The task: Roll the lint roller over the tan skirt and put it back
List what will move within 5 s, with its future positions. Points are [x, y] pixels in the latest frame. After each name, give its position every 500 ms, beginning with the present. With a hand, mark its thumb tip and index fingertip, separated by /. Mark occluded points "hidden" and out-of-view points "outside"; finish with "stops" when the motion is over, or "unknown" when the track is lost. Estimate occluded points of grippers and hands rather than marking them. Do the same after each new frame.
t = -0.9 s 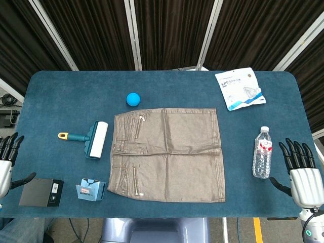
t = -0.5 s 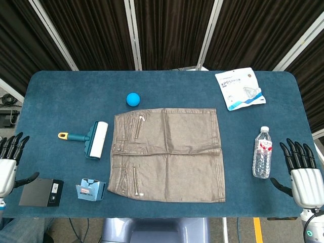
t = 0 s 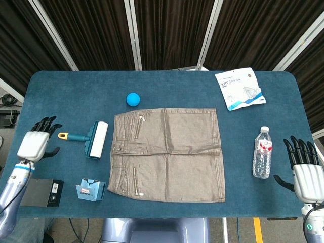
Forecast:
teal and white lint roller: [90, 139] [90, 139] [90, 139] [90, 139] [90, 137] [100, 129] [110, 127] [120, 133] [136, 138] [156, 146] [172, 153]
left robot hand: [59, 148]/[62, 126] [74, 143]/[78, 127] [79, 142]/[83, 130] [81, 142]/[84, 133] [81, 140]/[83, 132] [90, 132]/[93, 124] [100, 129]/[103, 120] [110, 135]/[113, 128] [127, 139]/[132, 131] [149, 145]/[153, 138] [165, 151]/[171, 145]
right robot hand: [274, 176]/[284, 140] [276, 177]/[286, 141] [277, 176]/[286, 140] [277, 176]/[286, 140] [277, 176]/[286, 140] [278, 175]/[289, 139] [281, 173]/[295, 136] [284, 172]/[299, 135] [287, 171]/[303, 134] [289, 170]/[307, 134] [292, 171]/[310, 134]

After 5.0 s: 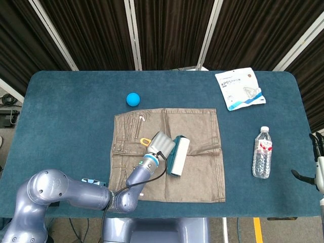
teal and white lint roller: [172, 153] [164, 150] [130, 142] [127, 139] [141, 142] [165, 152] [166, 155] [142, 147] [118, 142] [99, 139] [94, 137]
left robot hand: [165, 151]/[171, 145] [157, 149]/[162, 142] [122, 142]/[126, 135] [119, 140]/[124, 133] [133, 143]/[138, 136] [158, 152]/[163, 145] [160, 155]/[165, 148] [136, 147]/[141, 140] [111, 143]/[116, 135] [92, 140]/[96, 133] [83, 139]/[88, 126]
right robot hand: [292, 171]/[310, 134] [292, 171]/[310, 134] [290, 172]/[307, 135] [289, 171]/[305, 135] [290, 170]/[307, 134] [292, 170]/[311, 134] [293, 170]/[312, 134] [293, 170]/[311, 134] [291, 171]/[308, 134] [288, 171]/[304, 135] [285, 172]/[300, 135]

